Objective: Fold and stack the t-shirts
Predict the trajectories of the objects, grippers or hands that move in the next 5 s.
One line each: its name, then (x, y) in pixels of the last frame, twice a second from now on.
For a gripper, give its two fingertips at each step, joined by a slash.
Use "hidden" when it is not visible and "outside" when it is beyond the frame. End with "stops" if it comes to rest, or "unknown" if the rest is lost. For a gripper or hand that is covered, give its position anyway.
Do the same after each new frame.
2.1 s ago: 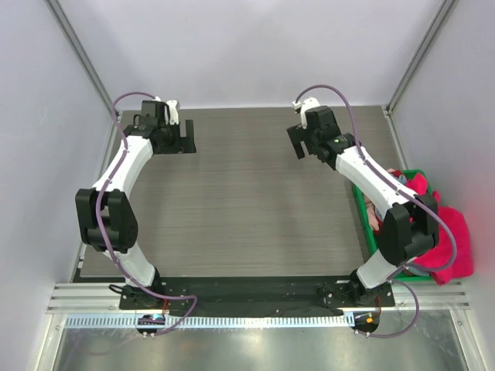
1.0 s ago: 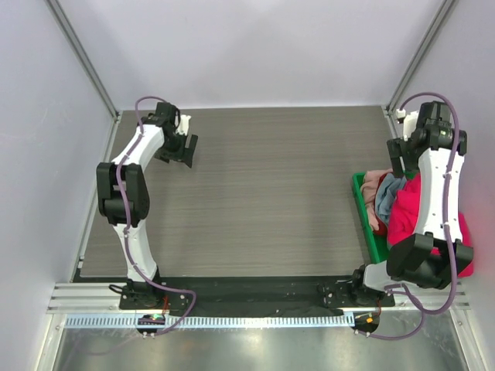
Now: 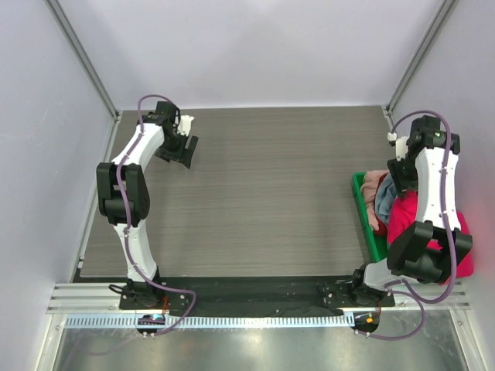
bright red t-shirt: (430, 231) (424, 209) (399, 161) (347, 141) (252, 127) (230, 176) (244, 182) stops
robot's left gripper: (172, 162)/(189, 167) (166, 152)/(187, 157) (156, 134)/(181, 137) (146, 136)/(173, 140) (142, 135)/(169, 139) (139, 140)/(166, 143) (139, 143)/(167, 146) (148, 169)/(173, 171) stops
robot's right gripper: (402, 199)/(416, 196) (455, 100)/(455, 100) (388, 28)/(388, 28) outside outside (298, 67)/(298, 67) (284, 118)/(293, 107) (241, 159)/(246, 146) (232, 162)/(236, 151) (231, 167)/(234, 159) (231, 156)/(231, 156)

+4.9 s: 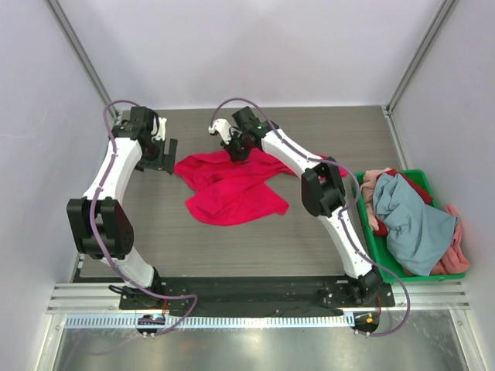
bright red t-shirt: (244, 182) (246, 177) (249, 172) (253, 155) (237, 138) (226, 153) (218, 161) (219, 166) (221, 171) stops
robot's left gripper: (146, 171)/(171, 172) (171, 185)/(186, 186) (187, 200)/(193, 200) (185, 175)/(185, 175) (163, 134)/(163, 134) (164, 171)/(167, 173) (157, 135)/(166, 136) (169, 172)/(174, 172) (170, 206)/(175, 206) (163, 143)/(169, 144) (172, 157)/(175, 157)
robot's right gripper: (232, 159)/(232, 159) (244, 123)/(244, 123) (249, 120)/(249, 120) (256, 103)/(256, 103) (273, 84)/(273, 84) (293, 126)/(293, 126) (292, 136)/(292, 136) (292, 139)/(292, 139) (302, 161)/(302, 161) (301, 157)/(301, 157) (293, 148)/(293, 148)

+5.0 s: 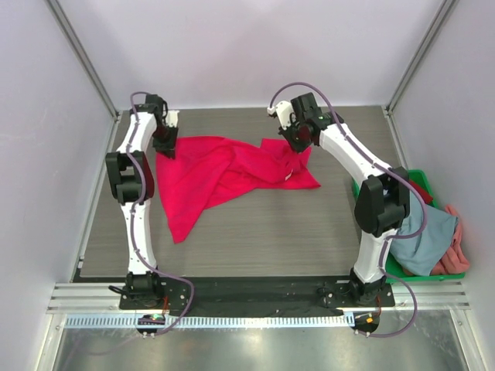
bright red t-shirt: (222, 173) (220, 179) (220, 190) (220, 190) (220, 190) (220, 190) (220, 190) (220, 190) (220, 190) (226, 175) (236, 149)
robot's left gripper: (172, 158)/(175, 158) (170, 180)/(173, 181) (166, 198)/(171, 199) (139, 158)/(146, 158) (148, 168)/(154, 167) (150, 168)/(155, 167) (155, 169)/(155, 169) (156, 174)/(156, 174) (156, 175)/(156, 175) (151, 157)/(151, 157) (143, 101)/(143, 101)
robot's right gripper: (293, 148)/(293, 148) (297, 166)/(297, 166) (305, 188)/(307, 187) (298, 184)/(305, 178) (298, 182)/(304, 176) (298, 178)/(304, 172) (308, 156)/(318, 152) (305, 150)/(314, 148) (306, 152)/(310, 150) (308, 124)/(308, 124) (335, 68)/(335, 68)

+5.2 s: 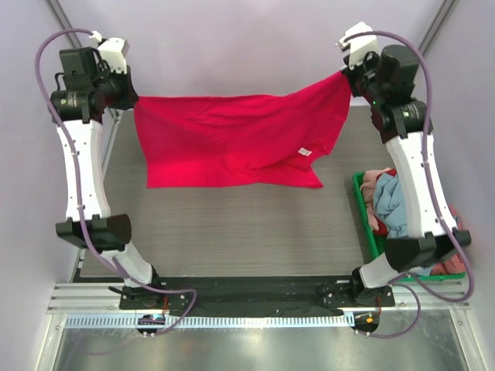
bright red t-shirt: (241, 138) (249, 148) (254, 187) (252, 214) (245, 211) (245, 205) (246, 193) (246, 189) (246, 192) (247, 195) (247, 201)
robot's left gripper: (138, 96)/(138, 96) (109, 115)/(109, 115) (48, 127)/(48, 127) (116, 131)/(116, 131) (151, 150)/(151, 150) (158, 140)/(158, 140) (160, 129)/(160, 129) (161, 129)/(161, 129) (156, 126)/(156, 126) (155, 141)/(155, 141) (153, 151)/(153, 151)
robot's right gripper: (352, 67)/(352, 67) (398, 69)/(398, 69) outside (365, 77)/(365, 77) (321, 116)/(321, 116) (315, 107)/(315, 107) (314, 95)/(314, 95) (317, 106)/(317, 106) (324, 110)/(324, 110) (327, 124)/(327, 124) (328, 143)/(328, 143)

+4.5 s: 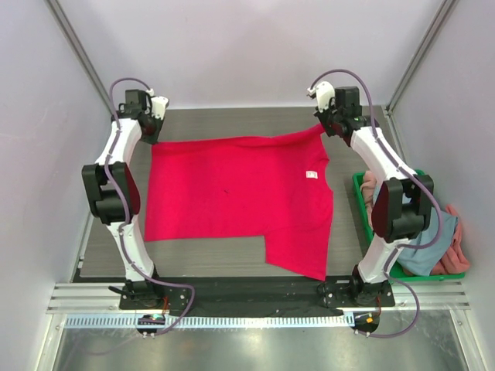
bright red t-shirt: (247, 195) (247, 201) (247, 204) stops
robot's left gripper: (155, 142)/(155, 142) (153, 153)/(153, 153) (152, 170)/(152, 170) (151, 182)/(151, 182) (141, 167)/(146, 168) (161, 177)/(161, 177) (161, 183)/(162, 183) (162, 184)/(162, 184) (161, 184)/(162, 184) (161, 183)/(161, 183) (157, 163)/(158, 163)
robot's right gripper: (327, 124)/(327, 124) (328, 145)/(328, 145) (329, 161)/(329, 161) (327, 179)/(327, 178) (313, 164)/(318, 159) (302, 166)/(305, 162) (287, 172)/(291, 168) (288, 167)/(291, 163) (287, 169)/(287, 169) (280, 174)/(280, 174) (292, 154)/(295, 151)

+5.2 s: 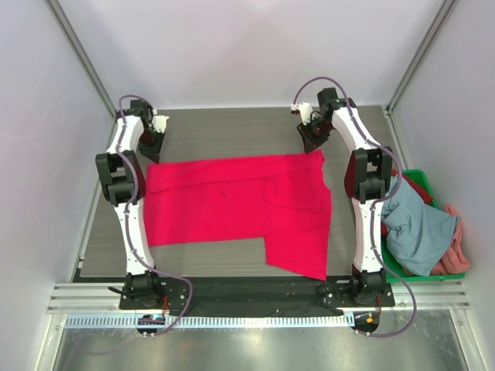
bright red t-shirt: (245, 206) (245, 206) (245, 206) (245, 206) (245, 193) (246, 183) stops
robot's left gripper: (158, 162)/(159, 162) (157, 164)/(158, 164) (148, 158)/(154, 159) (153, 168)/(154, 168) (155, 157)/(155, 157) (152, 135)/(157, 136) (154, 132)/(168, 134) (158, 173)/(171, 175) (153, 181)/(166, 183) (151, 187)/(164, 188) (147, 196)/(162, 198)
robot's right gripper: (305, 152)/(308, 149) (306, 158)/(310, 155) (307, 157)/(311, 155) (307, 157)/(311, 155) (307, 148)/(310, 146) (306, 131)/(311, 128) (314, 185)/(315, 178) (318, 227)/(317, 220) (319, 246)/(317, 239) (319, 248)/(316, 241) (321, 251)/(318, 243)

